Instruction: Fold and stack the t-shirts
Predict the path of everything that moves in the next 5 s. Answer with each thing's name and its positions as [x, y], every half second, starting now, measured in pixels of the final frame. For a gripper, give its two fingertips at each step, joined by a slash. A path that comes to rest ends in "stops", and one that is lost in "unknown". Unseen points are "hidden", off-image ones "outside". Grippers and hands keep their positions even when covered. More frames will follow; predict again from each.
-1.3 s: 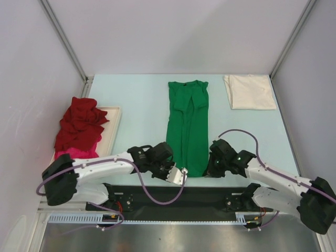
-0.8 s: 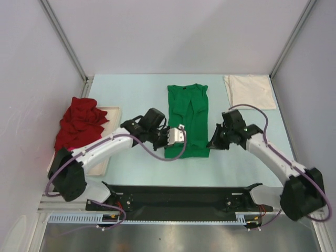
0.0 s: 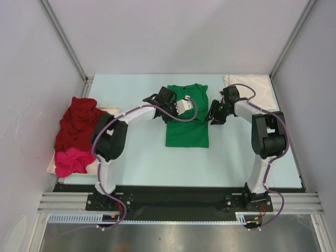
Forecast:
green t-shirt: [187, 116] [187, 116] [187, 116] [187, 116] [186, 126] [184, 142] [182, 137] [183, 132] [183, 131] [183, 131] [195, 117]
robot's left gripper: [173, 118]/[173, 119] [168, 103]/[172, 109] [168, 143]/[168, 153] [169, 140]/[170, 146] [166, 148]/[166, 148] [156, 165]/[156, 165] [159, 124]/[159, 124] [164, 115]/[164, 115] [153, 107]/[158, 113] [146, 116]/[152, 123] [139, 116]/[145, 122]
robot's right gripper: [206, 120]/[211, 123] [214, 114]/[222, 117] [204, 145]/[212, 148] [205, 145]/[206, 146] [206, 149]/[206, 149] [206, 169]/[206, 169] [206, 125]/[206, 125] [206, 118]/[206, 118] [207, 115]/[220, 121] [200, 128]/[204, 130] [205, 111]/[205, 111]

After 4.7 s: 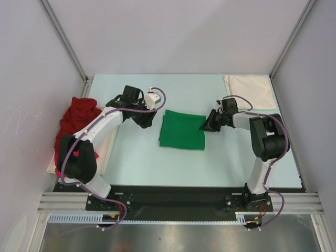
green t-shirt: [183, 131] [200, 110] [224, 95] [236, 87] [244, 86] [248, 87] [250, 90] stops
robot's left gripper: [145, 119]/[151, 125] [136, 115]/[143, 122] [133, 114]/[141, 122] [132, 114]/[140, 122] [131, 114]/[140, 122] [131, 115]/[139, 123] [131, 117]/[139, 125] [131, 118]/[139, 126] [125, 116]/[138, 129] [118, 130]/[133, 140] [116, 129]/[132, 138]
robot's right gripper: [200, 129]/[201, 129] [211, 101]/[211, 101] [237, 82]/[237, 82] [246, 77]/[246, 77] [255, 73]/[255, 73] [260, 80]/[260, 80] [268, 76]/[268, 76] [267, 77]/[284, 77] [248, 86]/[266, 91] [223, 122]/[239, 125] [224, 135]/[240, 138]

